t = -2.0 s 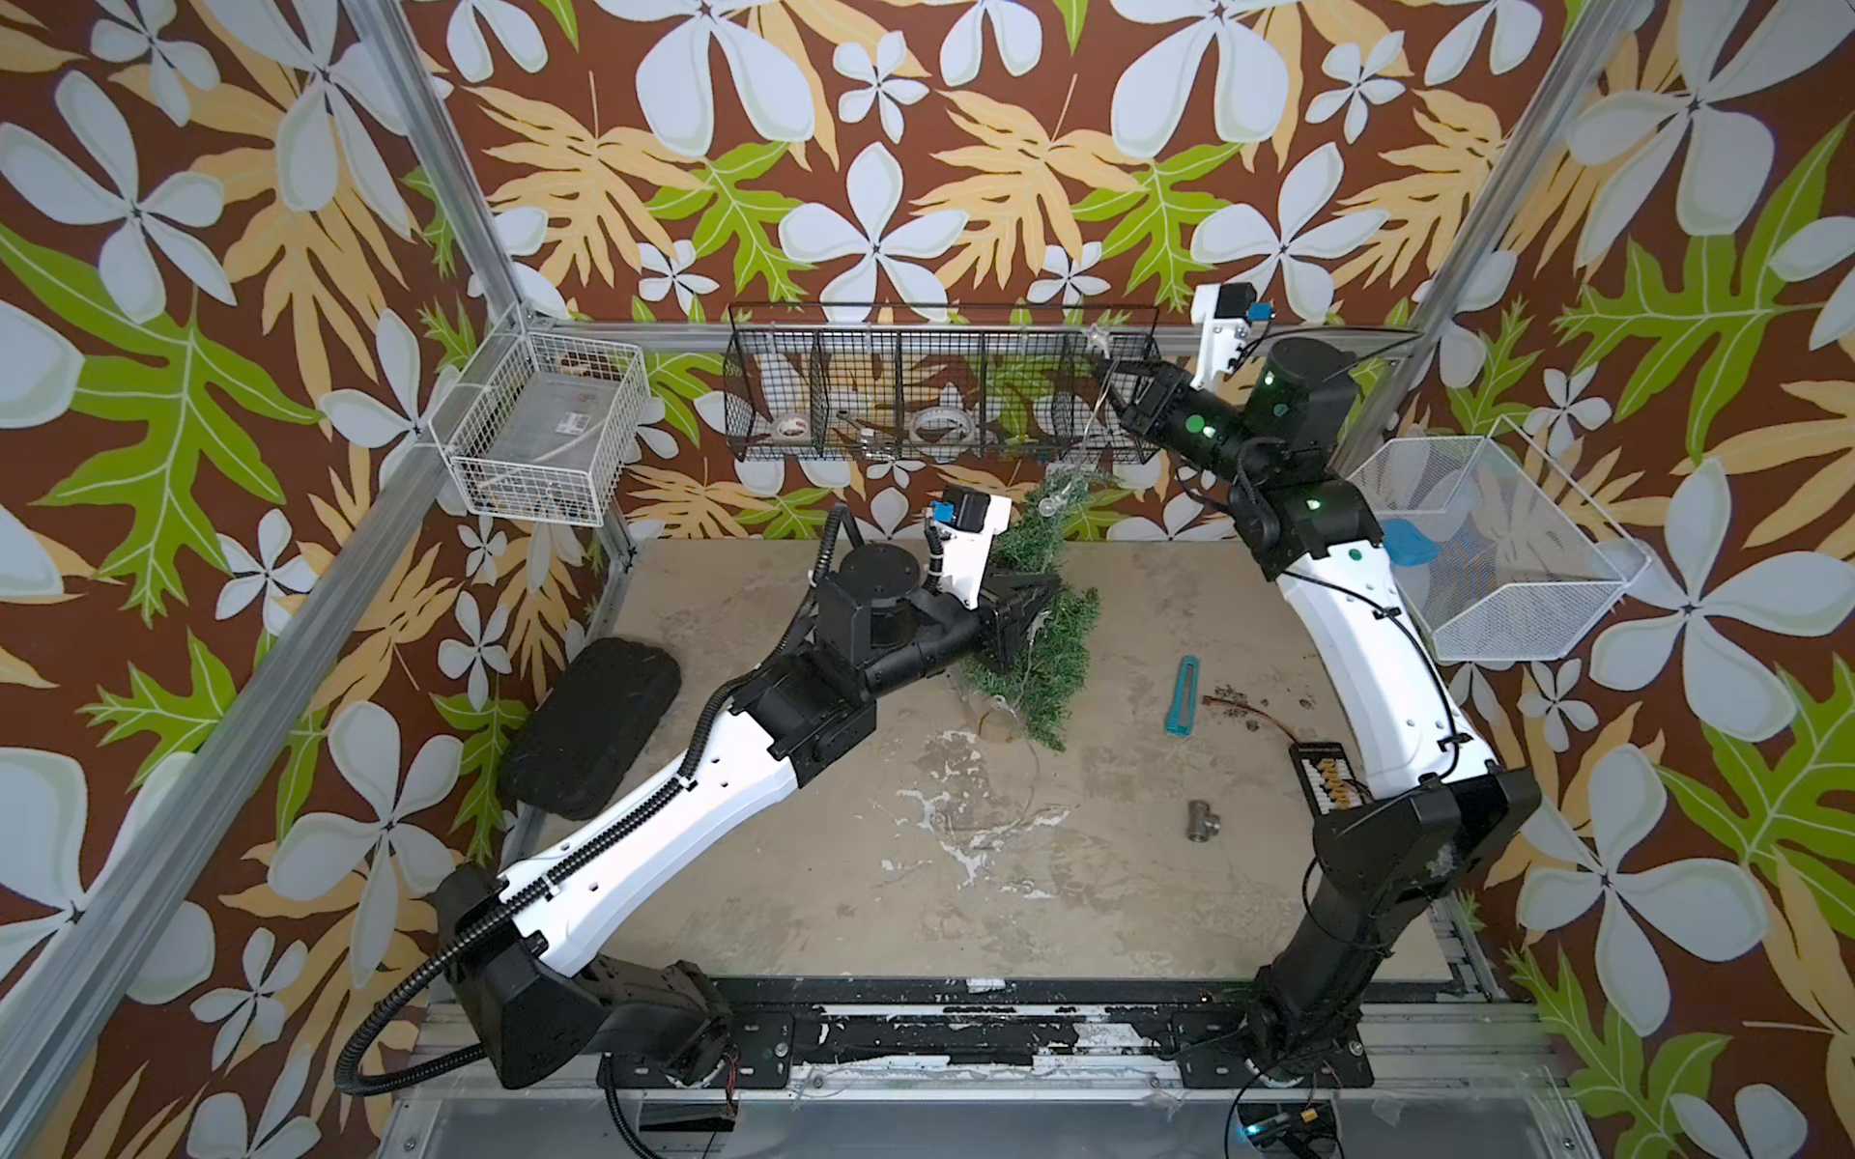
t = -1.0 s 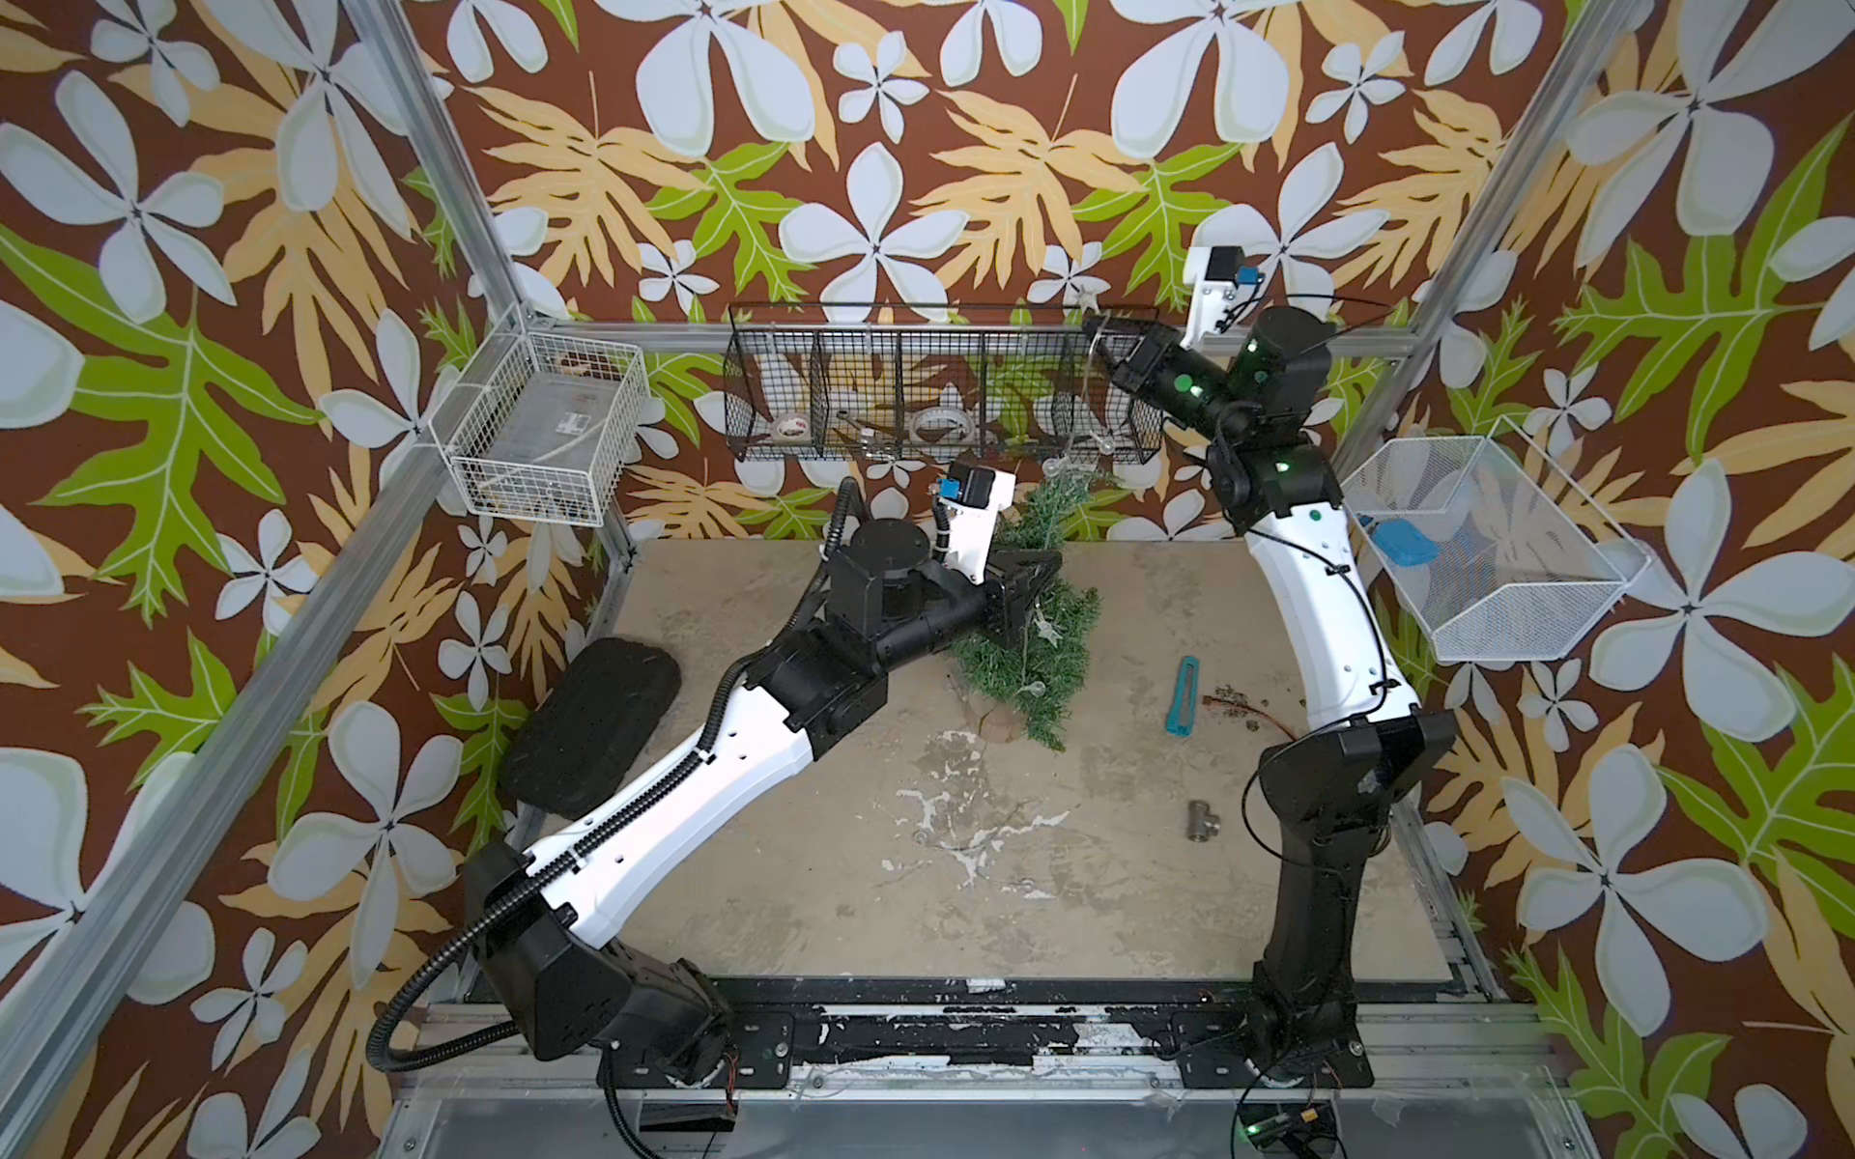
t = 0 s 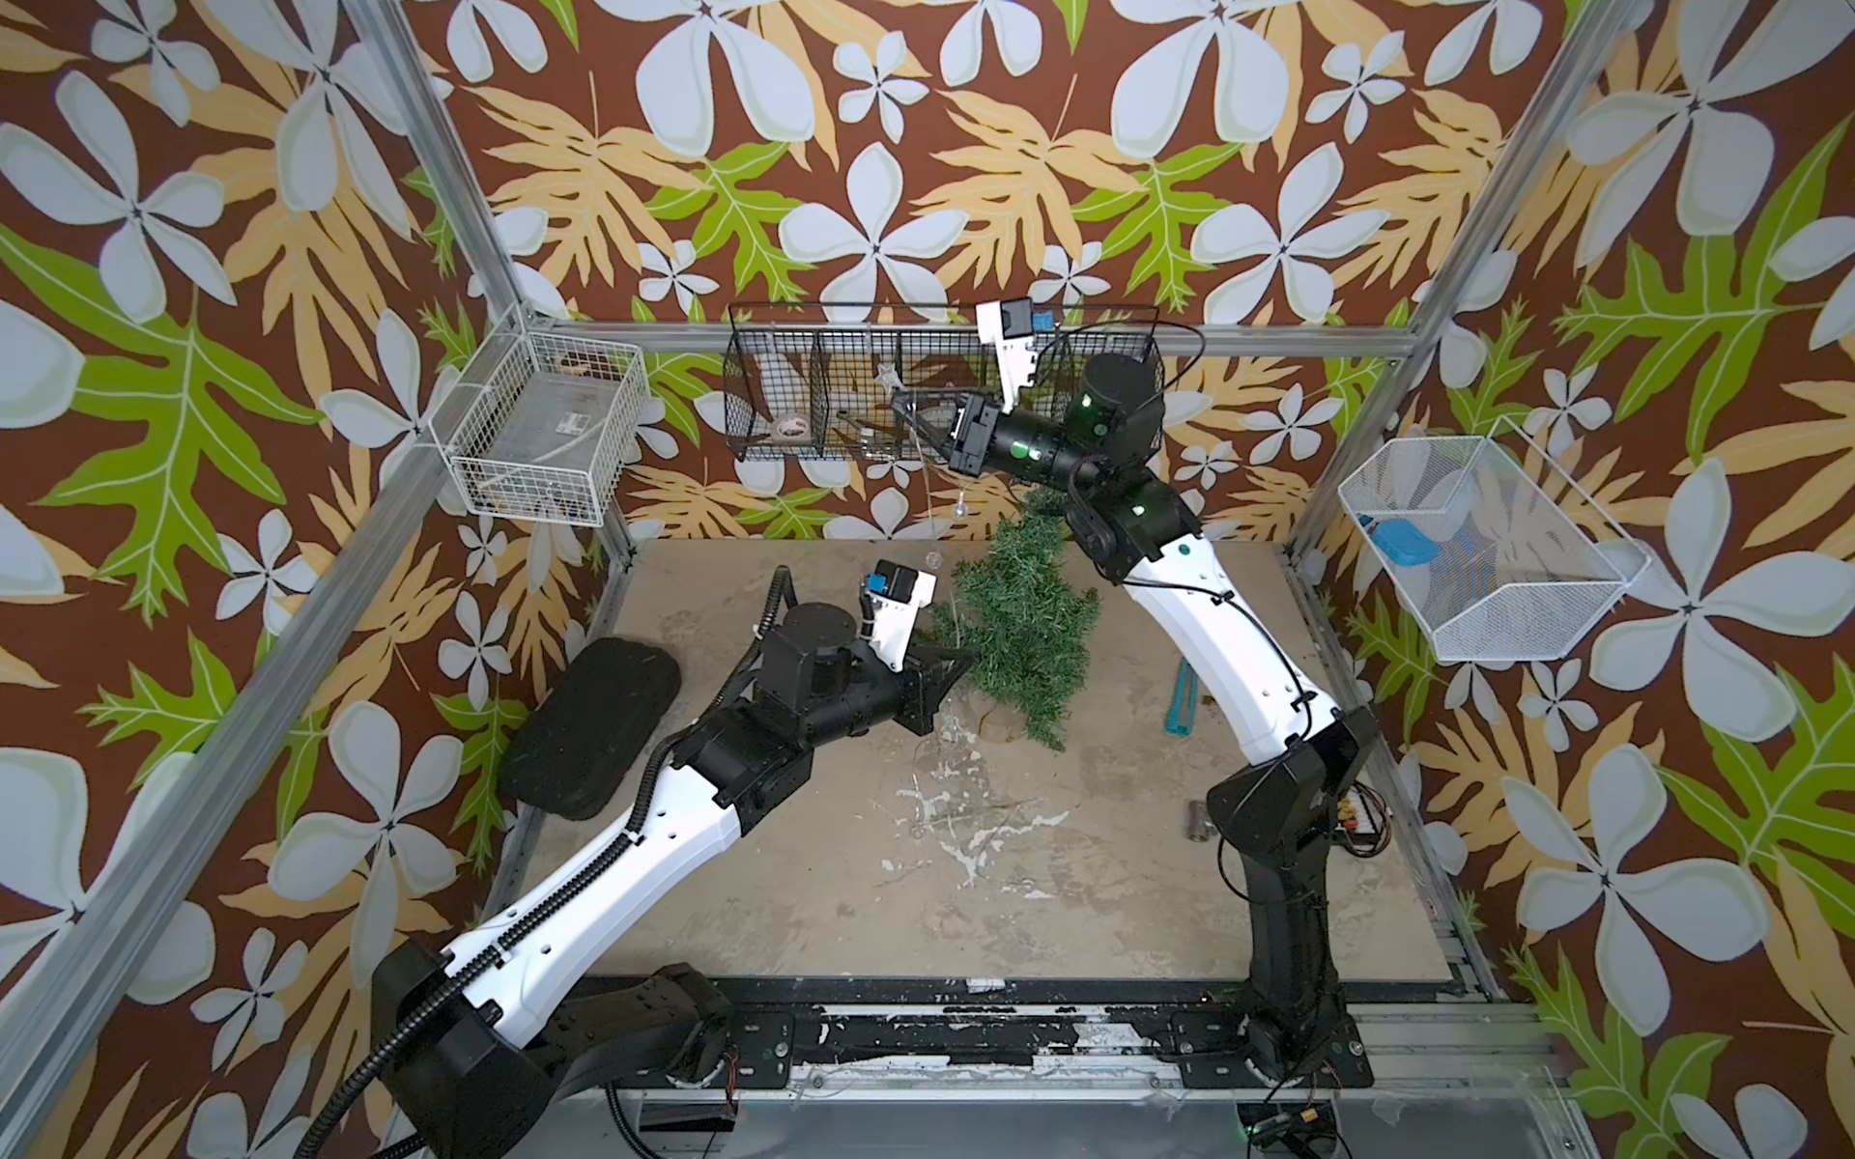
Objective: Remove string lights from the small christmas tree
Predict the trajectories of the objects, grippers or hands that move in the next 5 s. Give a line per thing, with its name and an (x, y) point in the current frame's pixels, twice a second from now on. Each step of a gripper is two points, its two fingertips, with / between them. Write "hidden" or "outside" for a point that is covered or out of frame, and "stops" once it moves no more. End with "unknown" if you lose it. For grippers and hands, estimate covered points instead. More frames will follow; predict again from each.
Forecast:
robot's left gripper: (970, 656)/(972, 658) (908, 638)/(963, 655) (890, 545)/(946, 565) (911, 485)/(959, 505) (947, 480)/(949, 482) (945, 460)/(947, 461) (951, 438)/(954, 439) (956, 440)/(959, 441) (962, 457)/(964, 458) (971, 460)/(973, 460) (973, 430)/(975, 431)
robot's right gripper: (888, 402)/(889, 401) (886, 435)/(886, 435) (880, 446)/(881, 446) (884, 443)/(884, 442) (886, 440)/(887, 440) (912, 415)/(936, 404) (1100, 501)/(1141, 495) (1170, 649)/(1199, 659) (1059, 710)/(1076, 723) (1022, 698)/(1038, 712) (1021, 713)/(1035, 725)

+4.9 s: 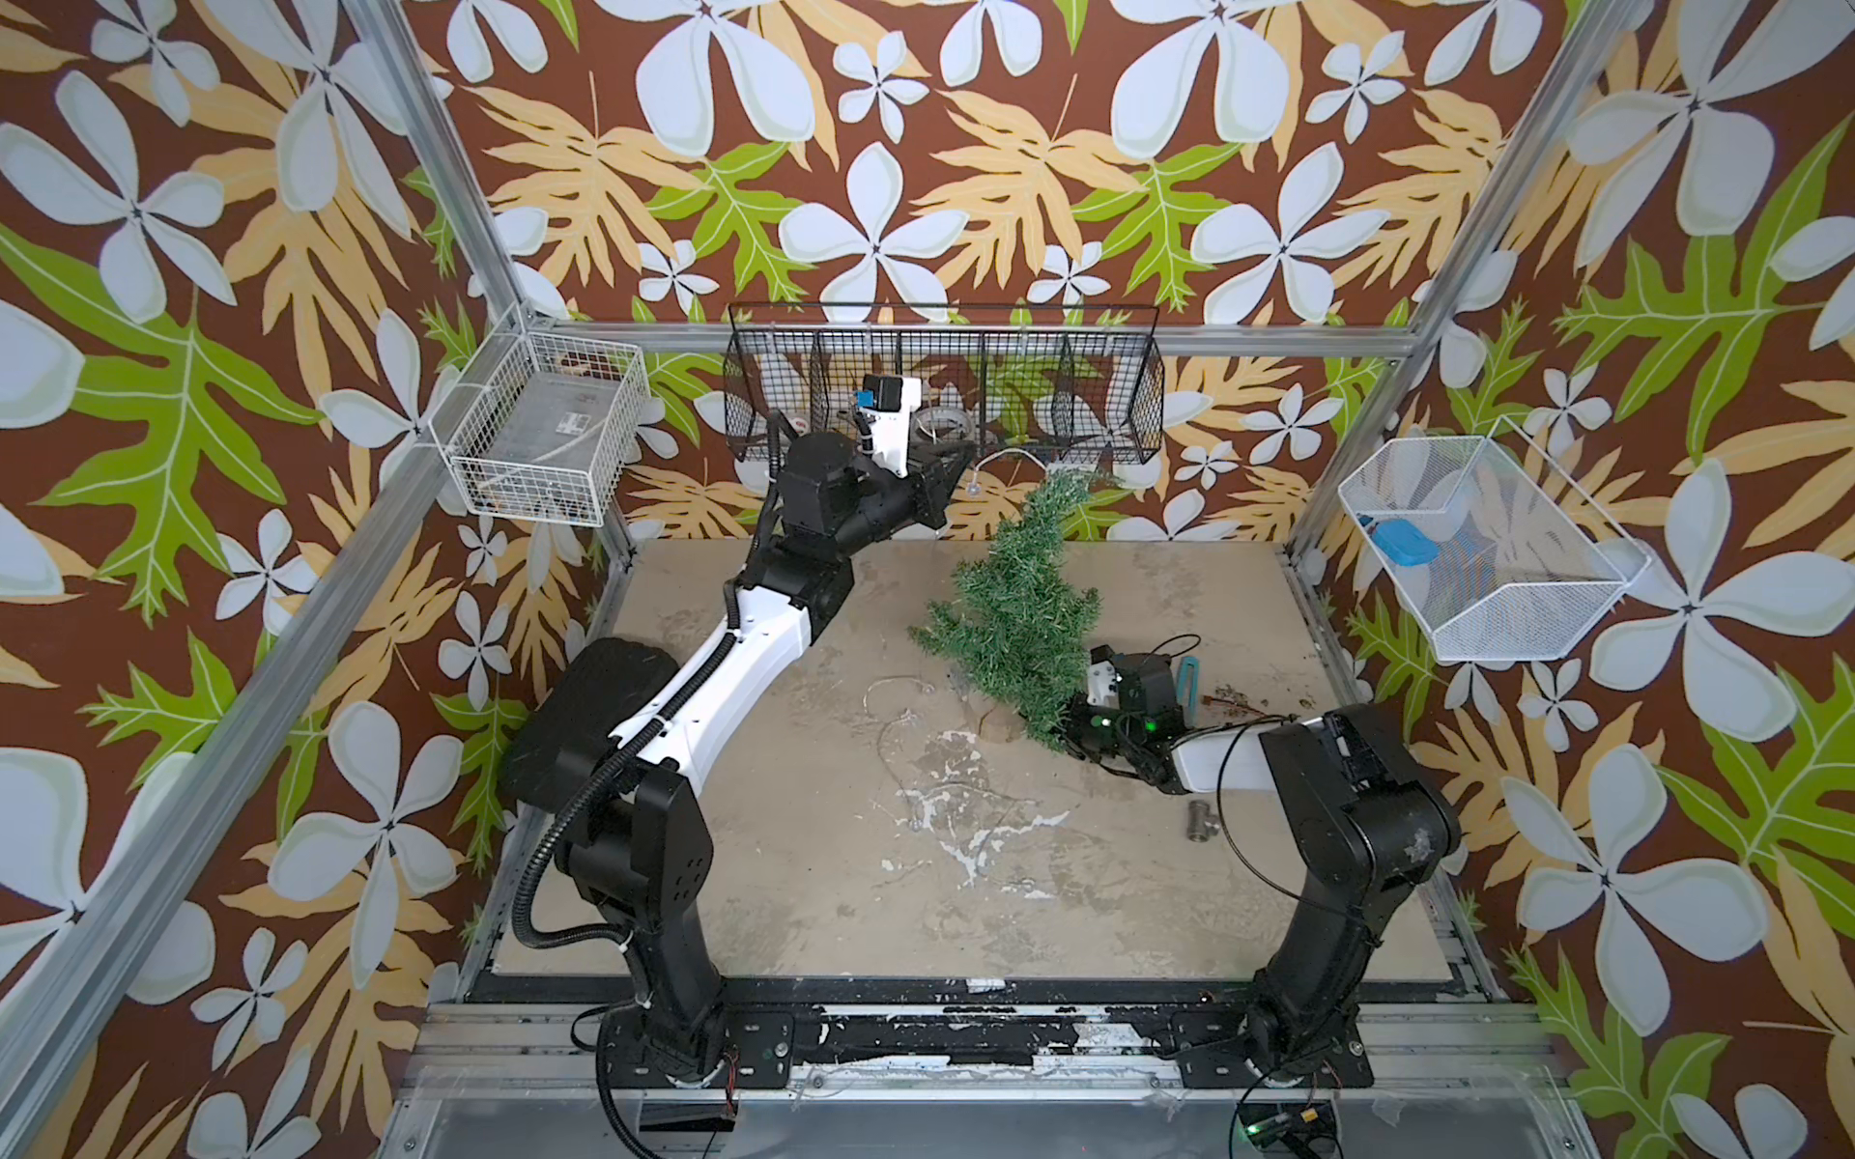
string lights: (965, 632) (956, 627) (930, 632) (892, 657) (896, 706) (896, 728) stops
robot's left gripper: (972, 444)/(975, 445) (953, 391)/(956, 391) (858, 439)/(861, 439) (764, 478)/(768, 478) (826, 645)/(829, 644) (826, 731)/(850, 720) (824, 678)/(874, 669) (882, 613)/(920, 623) (896, 604)/(921, 611) (915, 603)/(917, 603) (913, 577)/(915, 578)

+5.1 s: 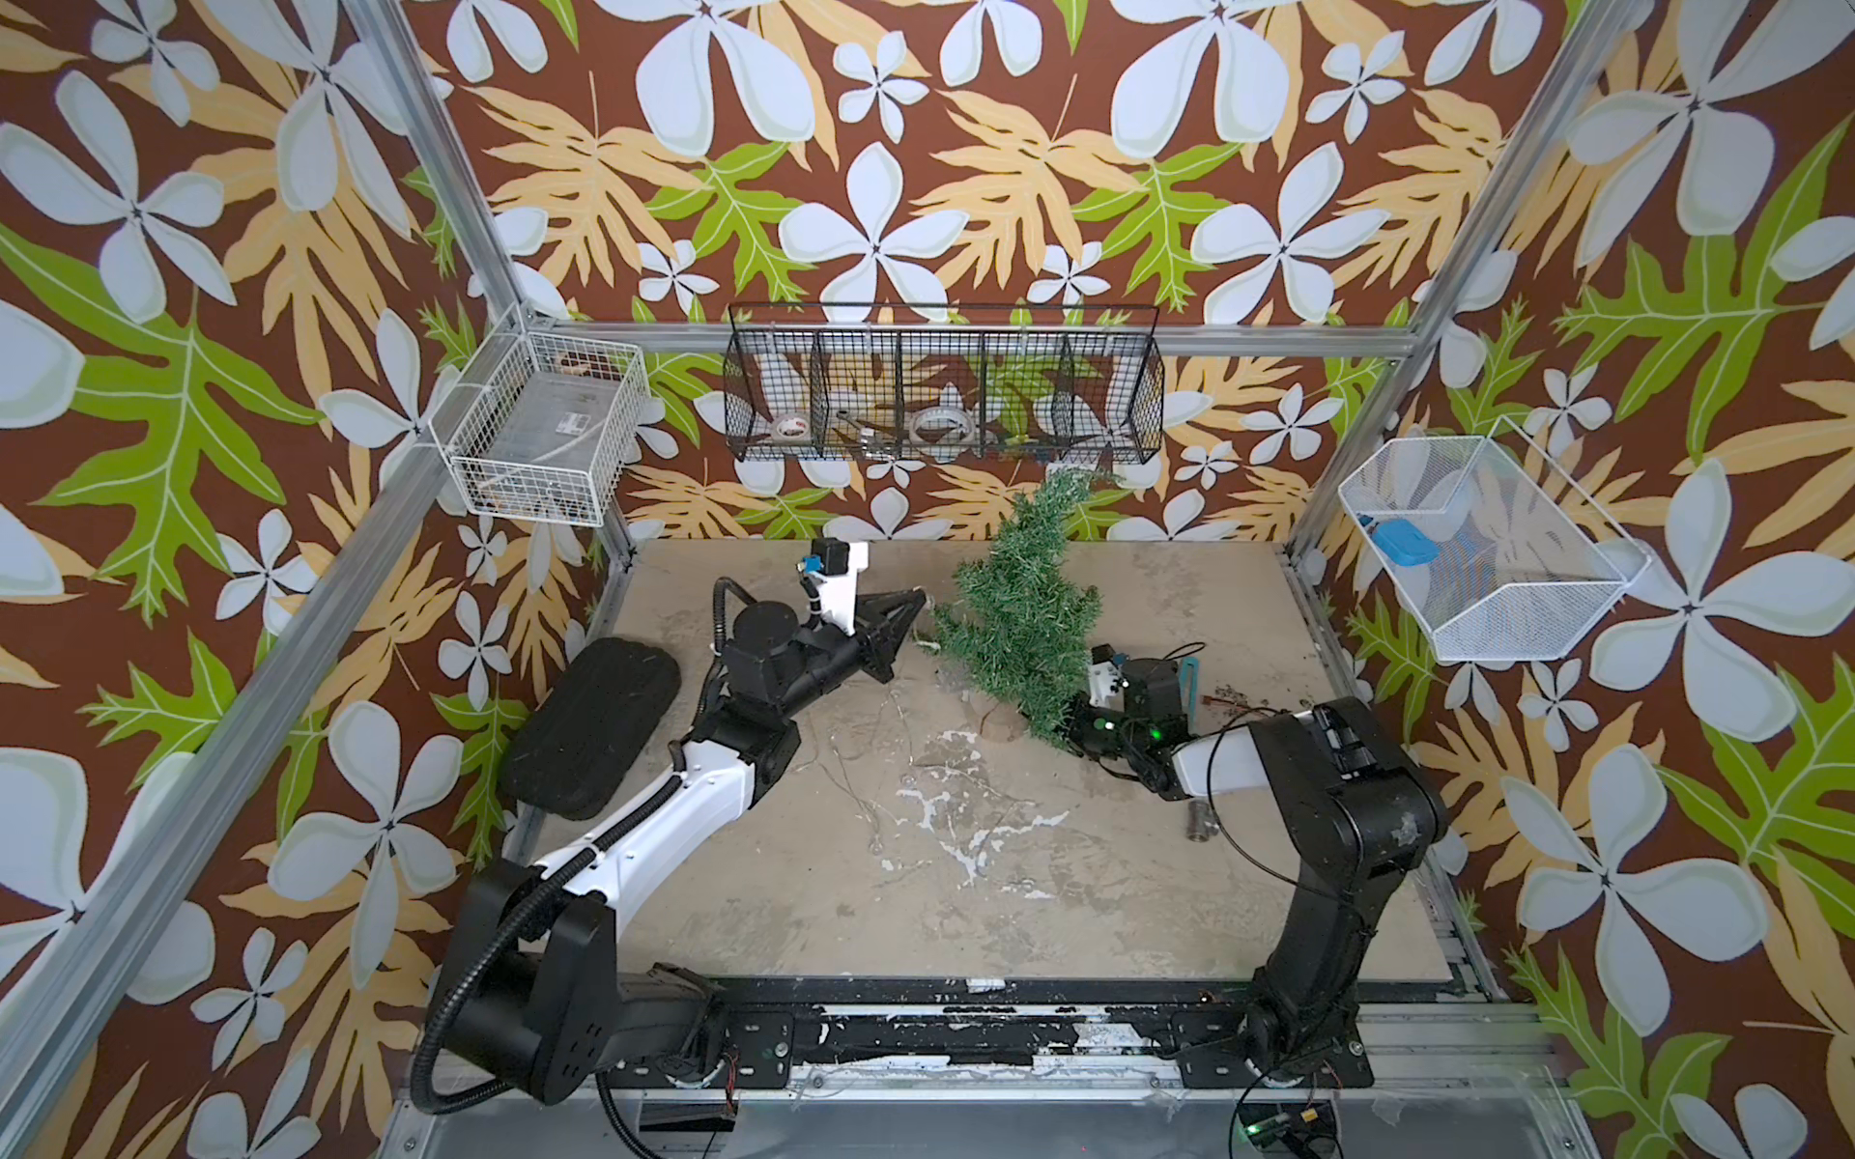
string lights: (893, 721) (878, 733) (842, 732) (836, 748) (843, 754) (843, 758) (843, 759) (843, 759) (830, 762) (815, 756) (815, 756)
robot's left gripper: (919, 593)/(921, 594) (829, 646)/(832, 646) (704, 597)/(707, 595) (802, 646)/(805, 645) (822, 689)/(848, 680) (854, 758)/(887, 753) (919, 771)/(962, 777) (940, 766)/(978, 782) (891, 765)/(894, 766) (803, 699)/(806, 697) (967, 758)/(982, 760)
robot's right gripper: (1023, 715)/(1035, 724) (1022, 714)/(1033, 723) (1021, 712)/(1032, 722) (1020, 712)/(1031, 722) (1022, 714)/(1041, 728) (1073, 722)/(1100, 738) (1117, 754)/(1146, 774) stops

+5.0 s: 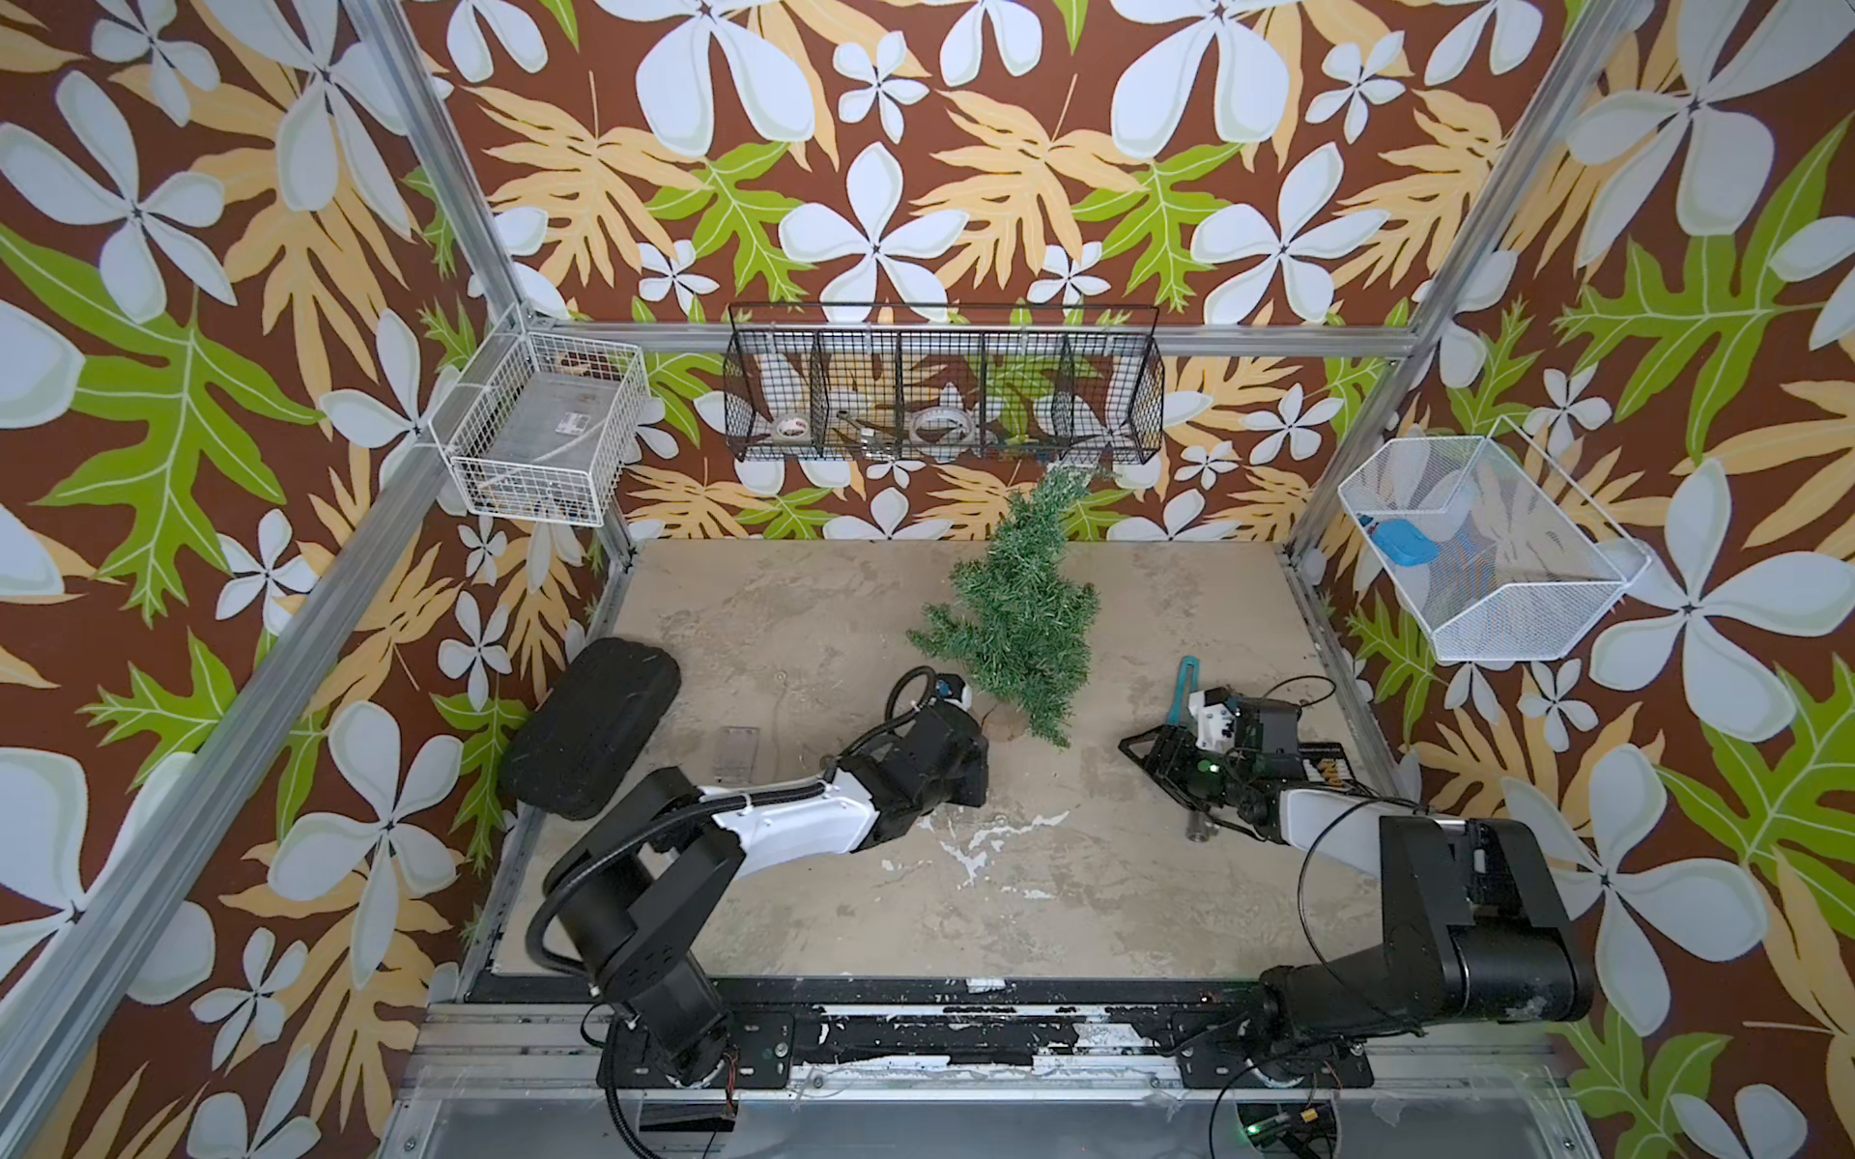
robot's left gripper: (967, 758)/(982, 760) (956, 777)/(971, 778) (824, 746)/(838, 740) (825, 698)/(863, 686) (815, 765)/(878, 749) (782, 789)/(848, 782) (780, 784)/(847, 777) (777, 784)/(845, 776) (783, 780)/(851, 771) (767, 725)/(840, 717) (686, 701)/(770, 688)
robot's right gripper: (1121, 746)/(1144, 767) (1121, 746)/(1144, 767) (1120, 744)/(1144, 766) (1128, 731)/(1154, 753) (1193, 661)/(1246, 693) (1228, 704)/(1294, 740) (1228, 702)/(1302, 729) (1195, 714)/(1270, 724) stops

